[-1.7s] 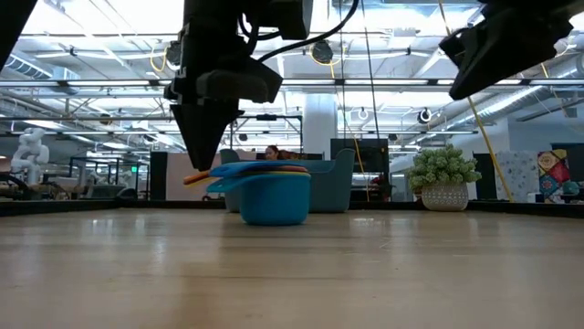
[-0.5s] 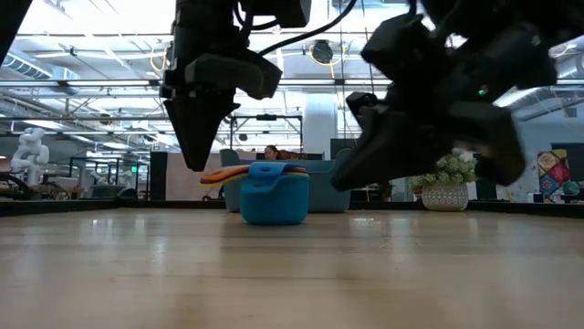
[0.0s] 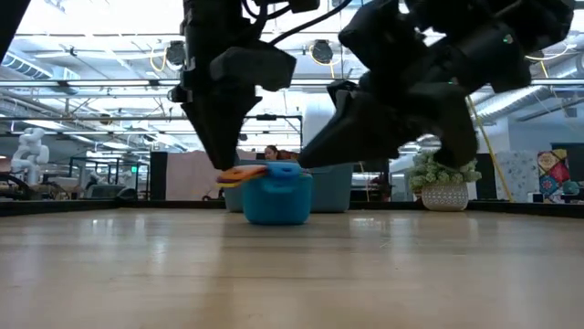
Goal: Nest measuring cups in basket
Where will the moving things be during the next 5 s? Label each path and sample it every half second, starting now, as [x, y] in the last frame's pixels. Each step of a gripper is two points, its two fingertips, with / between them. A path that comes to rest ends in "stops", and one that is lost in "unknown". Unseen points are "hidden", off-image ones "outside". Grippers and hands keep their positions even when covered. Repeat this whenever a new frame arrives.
robot's left gripper: [221, 168]/[227, 169] [204, 167]/[209, 169] [206, 167]/[211, 169] [212, 168]/[217, 169] [230, 167]/[237, 167] [232, 156]/[239, 155] [211, 139]/[217, 139] [197, 174]/[203, 175] [237, 171]/[246, 170] [227, 173]/[234, 172] [203, 153]/[209, 153]
robot's right gripper: [298, 153]/[298, 153] [316, 175]/[316, 175] [333, 146]/[333, 146] [322, 166]/[322, 166] [284, 158]/[284, 158] [300, 144]/[300, 144] [336, 161]/[336, 161] [328, 195]/[328, 195] [317, 184]/[317, 184] [308, 190]/[308, 190] [309, 196]/[309, 196]

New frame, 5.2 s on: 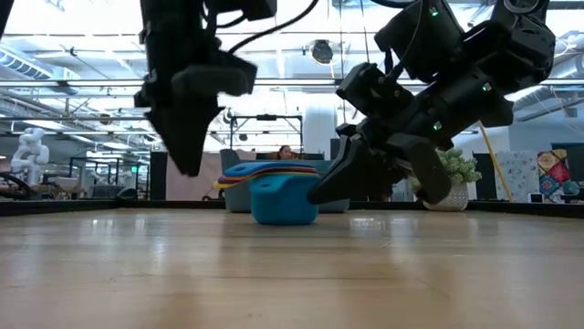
robot's left gripper: [187, 175]/[193, 176] [219, 189]/[220, 189] [237, 185]/[238, 185] [238, 185]/[238, 185] [195, 174]/[195, 174] [70, 75]/[70, 75] outside outside outside outside outside
robot's right gripper: [308, 193]/[308, 193] [308, 193]/[308, 193] [303, 185]/[303, 185] [285, 196]/[285, 196] [315, 217]/[315, 217] [396, 87]/[396, 87] [513, 110]/[513, 110] [528, 109]/[528, 109] [535, 110]/[535, 110] [526, 112]/[526, 112] [522, 129]/[522, 129]

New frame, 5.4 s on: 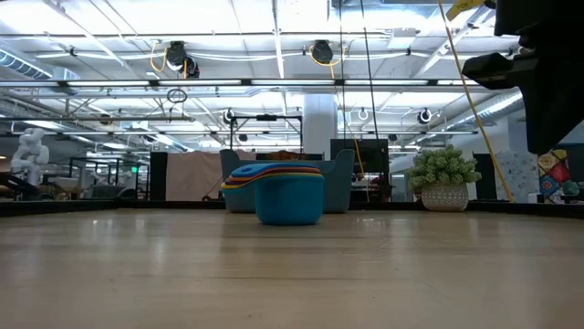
red measuring cup: hidden hidden hidden hidden [172, 119] [229, 111] [262, 122] [265, 131] [269, 157] [266, 155] [271, 156]
robot's left gripper: outside outside outside outside [155, 124]/[153, 125] [253, 103]/[250, 103] [285, 113]/[282, 113] [286, 124]/[283, 125] [292, 146]/[289, 147] [296, 144]/[286, 149] [303, 142]/[292, 147]

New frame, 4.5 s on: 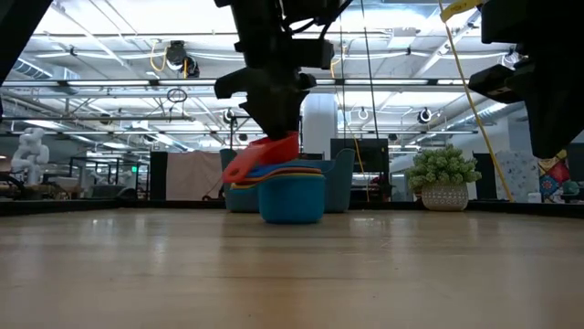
red measuring cup: [266, 155] [271, 156] [274, 167] stops
green measuring cup: hidden hidden hidden hidden hidden hidden hidden hidden hidden [328, 111] [304, 124]
robot's left gripper: [296, 144]/[286, 149] [303, 142]/[292, 147] [294, 126]/[288, 130] [287, 26]/[286, 22] outside outside outside outside outside outside outside
robot's right gripper: [546, 150]/[546, 150] [549, 149]/[549, 149] [570, 154]/[570, 154] outside outside outside outside outside outside [352, 90]/[352, 90] [298, 120]/[298, 120]

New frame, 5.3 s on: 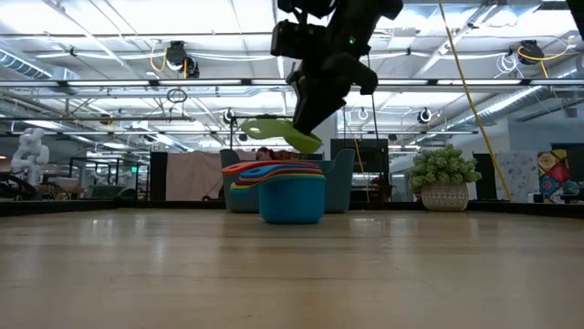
green measuring cup: [285, 134] [276, 131] [274, 143] [273, 155] [273, 163] stops
robot's left gripper: outside outside outside outside outside [210, 2]/outside [254, 78]/[269, 70] [271, 86]/[303, 65] [259, 123]/[289, 112] [254, 143]/[294, 130] [248, 169]/[295, 162]
robot's right gripper: [292, 134]/[292, 134] [285, 136]/[285, 136] [289, 147]/[289, 147] [287, 153]/[287, 153] [287, 152]/[284, 151] [307, 73]/[304, 74] [393, 65]/[385, 70] [448, 103]/[437, 110] [471, 111]/[455, 117] [478, 107]/[459, 112] [478, 107]/[460, 113]

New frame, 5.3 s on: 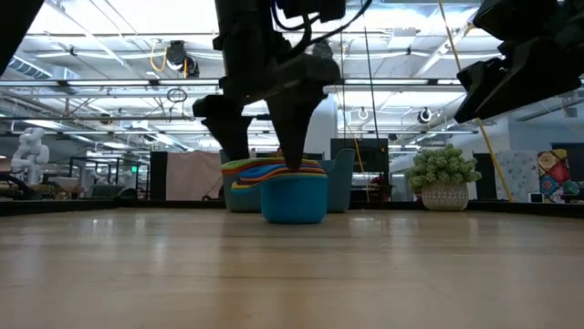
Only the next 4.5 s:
large blue measuring cup: [290, 197] [290, 197] [290, 197] [294, 197] [298, 197] [300, 197] [301, 197] [302, 193] [301, 176] [300, 153]
yellow measuring cup: [288, 192] [288, 192] [288, 192] [292, 192] [296, 192] [298, 192] [299, 192] [300, 187] [300, 170] [298, 147]
purple measuring cup: [287, 187] [287, 187] [287, 187] [291, 187] [294, 187] [296, 187] [297, 187] [298, 182] [298, 165] [297, 143]
orange measuring cup: [287, 182] [287, 182] [287, 182] [289, 182] [292, 182] [294, 182] [295, 182] [296, 177] [297, 160] [297, 138]
small blue measuring cup: [285, 177] [285, 177] [285, 177] [287, 177] [290, 177] [291, 177] [293, 177] [293, 172] [294, 156] [295, 133]
red measuring cup: [277, 172] [277, 172] [277, 172] [282, 172] [286, 172] [288, 172] [289, 172] [290, 167] [291, 151] [292, 130]
green measuring cup: [274, 166] [274, 166] [274, 166] [277, 167] [282, 167] [284, 167] [285, 167] [285, 162] [287, 146] [288, 125]
robot's left gripper: [248, 174]/[295, 168] [244, 189]/[291, 189] [246, 188]/[290, 189] [255, 188]/[278, 188] [253, 188]/[280, 189] [252, 189]/[276, 189] [254, 189]/[275, 189] [247, 188]/[262, 189] [259, 166]/[271, 166] [263, 141]/[272, 141]

